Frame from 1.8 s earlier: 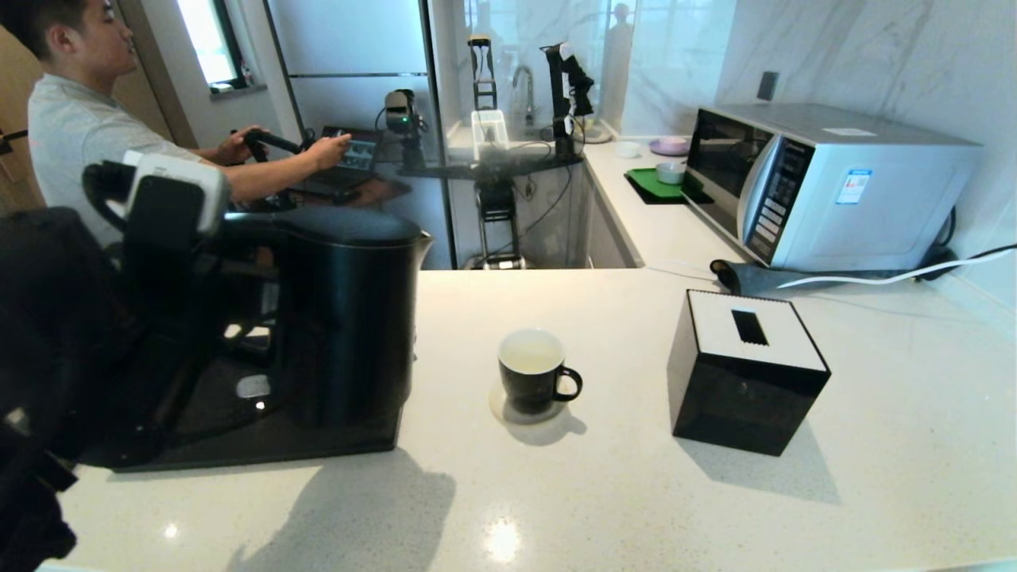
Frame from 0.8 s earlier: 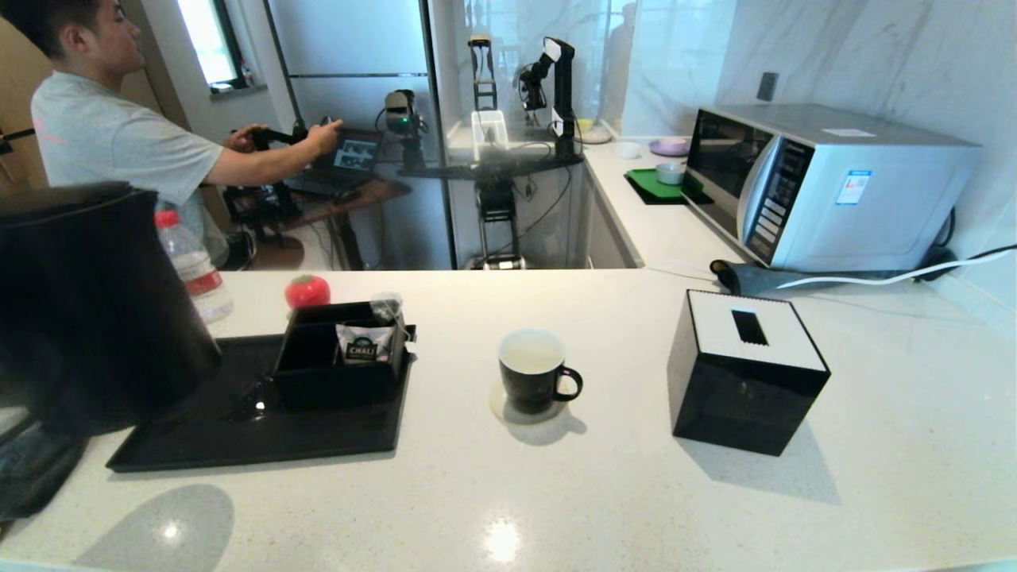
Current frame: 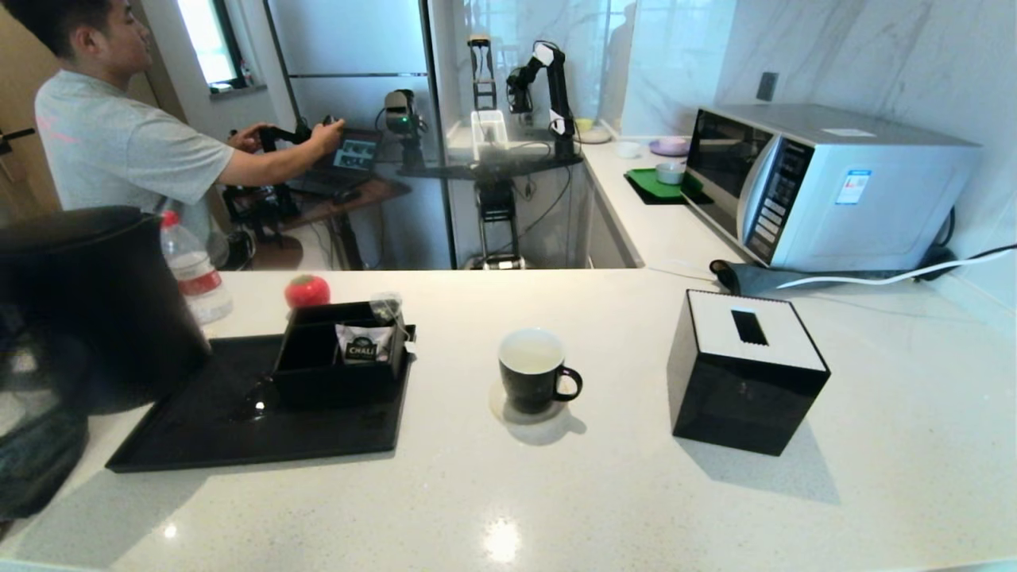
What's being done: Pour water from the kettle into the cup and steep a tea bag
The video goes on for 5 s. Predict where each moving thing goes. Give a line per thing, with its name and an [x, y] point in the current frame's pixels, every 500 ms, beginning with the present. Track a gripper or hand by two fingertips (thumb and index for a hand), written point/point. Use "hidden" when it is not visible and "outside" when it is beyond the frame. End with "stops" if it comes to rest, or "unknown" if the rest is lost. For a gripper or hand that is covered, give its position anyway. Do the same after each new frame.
black electric kettle: [89, 311] [143, 334] [170, 340] [185, 339] [192, 336] stops
hand on the right: [331, 124]/[343, 121] [333, 123]/[346, 120] [335, 122]/[348, 119] [336, 121]/[349, 118] [334, 119]/[347, 115] [322, 102]/[327, 91] [324, 98]/[329, 87] [330, 97]/[337, 89] [335, 97]/[345, 91] [349, 103]/[360, 97] [361, 110]/[372, 103]
robot's left gripper: outside [7, 298]/[37, 292] [49, 305]/[76, 301] [71, 303]/[97, 299] [90, 313]/[114, 309] [95, 318]/[118, 315] [74, 322]/[135, 313] [67, 343]/[151, 330] [55, 362]/[151, 347] [33, 385]/[130, 369] [50, 390]/[56, 389]

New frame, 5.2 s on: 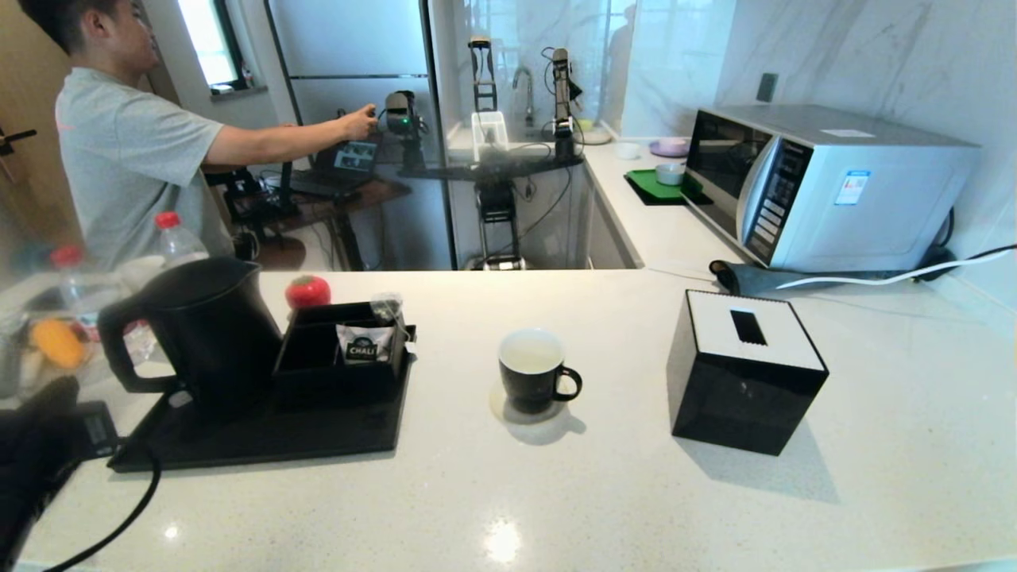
hand on the left: outside outside outside outside outside outside outside [249, 133]/[261, 127] [258, 133]/[271, 128] [265, 135]/[282, 131] [268, 135]/[285, 132]
hand on the right: [364, 113]/[375, 106] [370, 116]/[380, 110] [373, 119]/[384, 112] [375, 119]/[385, 113] [375, 119]/[385, 113] [373, 116]/[384, 109] [361, 111]/[372, 105] [341, 128]/[356, 123] [341, 147]/[356, 143] [344, 156]/[359, 155] [346, 160]/[360, 161]
robot's left gripper: [65, 374]/[69, 373] [145, 339]/[148, 339] [192, 277]/[195, 277] [215, 264]/[217, 264] [227, 262]/[229, 262] [256, 247]/[258, 248] [265, 228]/[293, 233] [276, 236]/[338, 247] [297, 258]/[364, 271] [324, 259]/[388, 271] [343, 275]/[405, 288]

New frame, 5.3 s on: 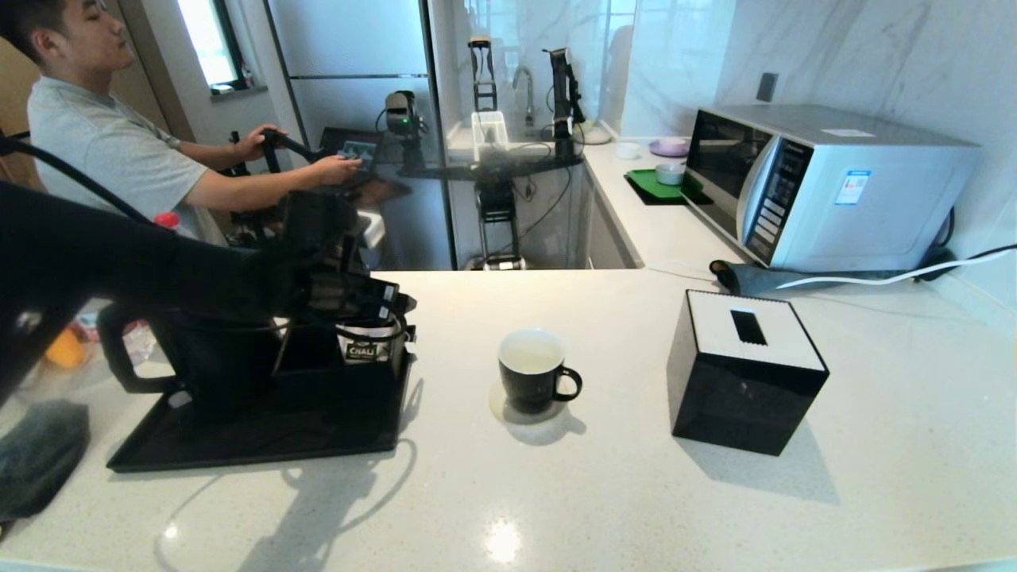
tea bag with string: hidden hidden hidden hidden hidden hidden hidden hidden [390, 218] [412, 212] [434, 220]
hand on the left: [269, 135]/[286, 132] [260, 136]/[276, 133] [252, 137]/[267, 134] [245, 140]/[259, 137] [241, 145]/[254, 142] [238, 150]/[249, 146] [244, 167]/[255, 165] [257, 191]/[270, 192] outside outside outside
hand on the right: [346, 162]/[361, 164] [340, 158]/[354, 160] [333, 155]/[346, 156] [327, 150]/[340, 151] [322, 142]/[334, 142] [318, 135]/[329, 133] [315, 127]/[326, 125] [315, 122]/[326, 121] outside [329, 137]/[339, 134] [331, 137]/[342, 134]
robot's left gripper: [351, 283]/[412, 296] [361, 279]/[421, 292] [364, 280]/[423, 292] [373, 281]/[417, 290] [394, 289]/[395, 290] [390, 286]/[391, 287] [385, 268]/[387, 268] [388, 234]/[390, 235] [382, 200]/[384, 201] [403, 188]/[405, 188] [430, 194]/[432, 194]

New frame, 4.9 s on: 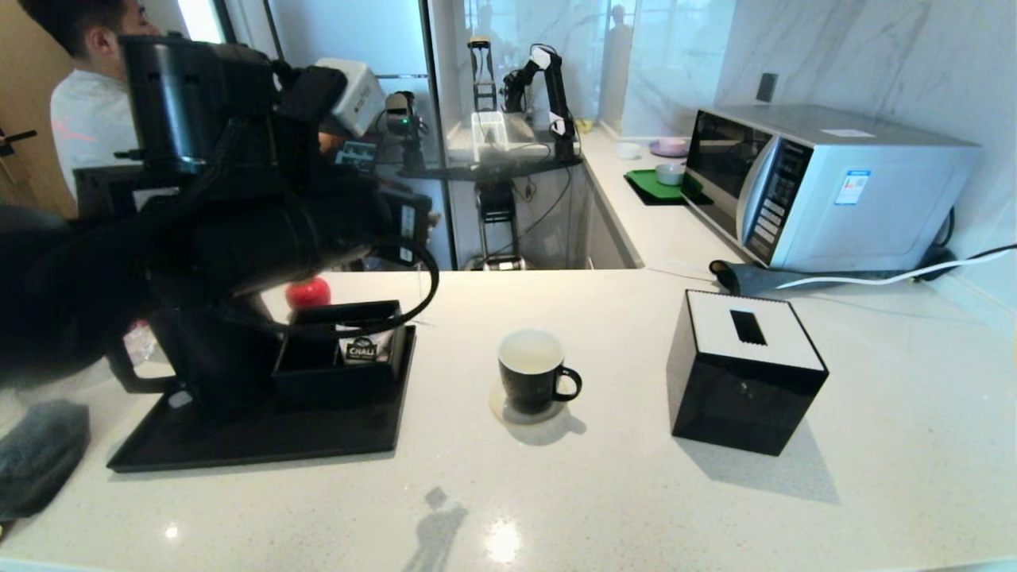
tea bag with string: [432, 219] [440, 221] [443, 228] [446, 235] hidden hidden hidden hidden hidden [497, 223] [494, 214]
robot's left gripper: [424, 192]/[426, 193] [433, 191]/[435, 191] [437, 205]/[439, 206] [438, 207]/[440, 208] [457, 215]/[459, 216] [478, 226]/[481, 227] [491, 232]/[493, 232] [494, 219]/[496, 220] [493, 206]/[496, 206] [490, 191]/[492, 192] [485, 184]/[488, 185]
robot's right gripper: outside outside outside outside [917, 381]/[918, 380] [710, 298]/[722, 284] [601, 321]/[627, 276] [544, 348]/[574, 284] [474, 389]/[506, 304] [447, 380]/[485, 298] [445, 382]/[482, 308]

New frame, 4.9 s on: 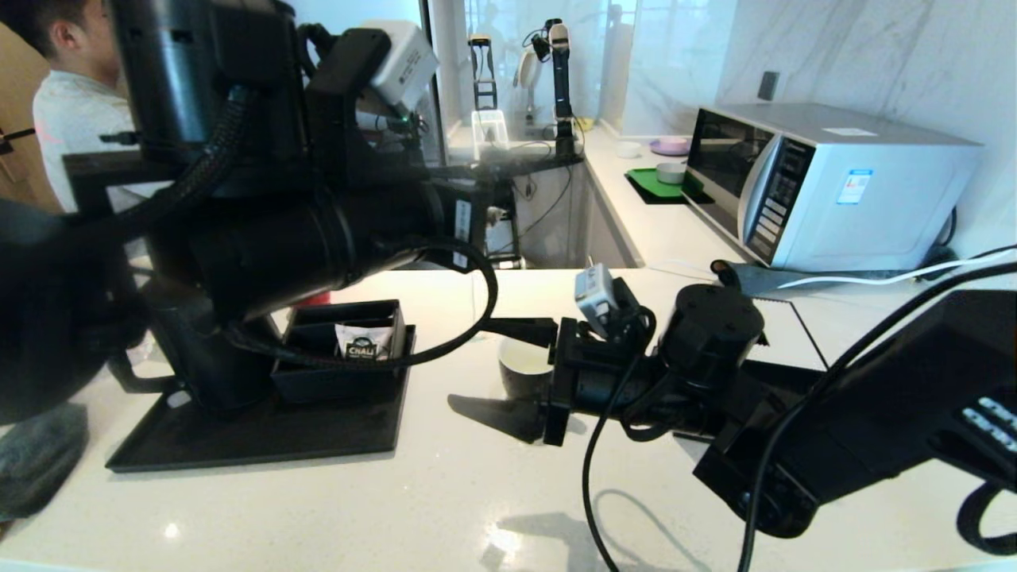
tea bag with string: [494, 214] [494, 214] [494, 214] [495, 216] [497, 219] [505, 237] [511, 258] [514, 303] [514, 321] [514, 324] [525, 328]
hand on the right: outside outside outside outside outside outside outside [332, 149]/[345, 151] [327, 145]/[340, 145] [320, 135]/[332, 135] [314, 127]/[327, 127]
robot's left gripper: [485, 185]/[488, 185] [485, 184]/[488, 185] [486, 186]/[488, 186] [486, 187]/[489, 187] [490, 188]/[492, 189] [502, 198]/[505, 199] [503, 221]/[506, 222] [514, 274]/[517, 275] [512, 300]/[514, 301] stops
robot's right gripper: [445, 387]/[482, 311] [438, 366]/[476, 298] [437, 368]/[474, 299] [448, 344]/[467, 310] [458, 326]/[458, 325] [461, 320]/[462, 318] [492, 295]/[493, 294] [504, 279]/[505, 277] [505, 257]/[506, 255] [508, 248]/[508, 246] [508, 246]/[509, 245]

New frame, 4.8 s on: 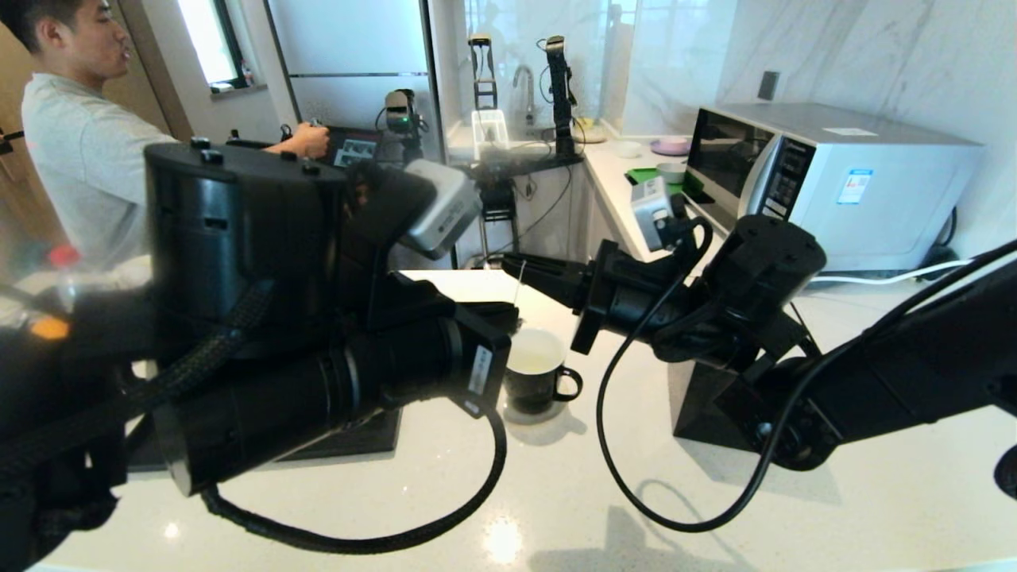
tea bag with string: [515, 324] [539, 333] [564, 342] [529, 389] [591, 342] [547, 379] [573, 370] [621, 328] [609, 332] [583, 348] [559, 362]
hand on the left: outside outside outside [230, 139]/[239, 134] [249, 135]/[261, 130] [264, 136]/[274, 130] [274, 138]/[283, 133] stops
hand on the right: [315, 129]/[327, 129] [314, 125]/[327, 124] [313, 122]/[327, 119] [317, 119]/[330, 116] [337, 114]/[351, 122] [345, 116]/[358, 124] stops
robot's left gripper: [513, 303]/[516, 304] [496, 296]/[535, 315] [458, 305]/[530, 340] [437, 306]/[520, 345] [411, 335]/[475, 358] [413, 350]/[415, 351] [373, 304]/[375, 304] [305, 333]/[307, 333] [194, 386]/[197, 386] [128, 434]/[131, 433] [102, 513]/[105, 512]
robot's right gripper: [508, 246]/[509, 245] [509, 248]/[510, 247] [516, 248]/[517, 247] [529, 246]/[530, 245] [543, 242]/[543, 241] [558, 242]/[559, 241] [575, 235]/[575, 234] [595, 228]/[595, 228] [604, 225]/[605, 225] stops

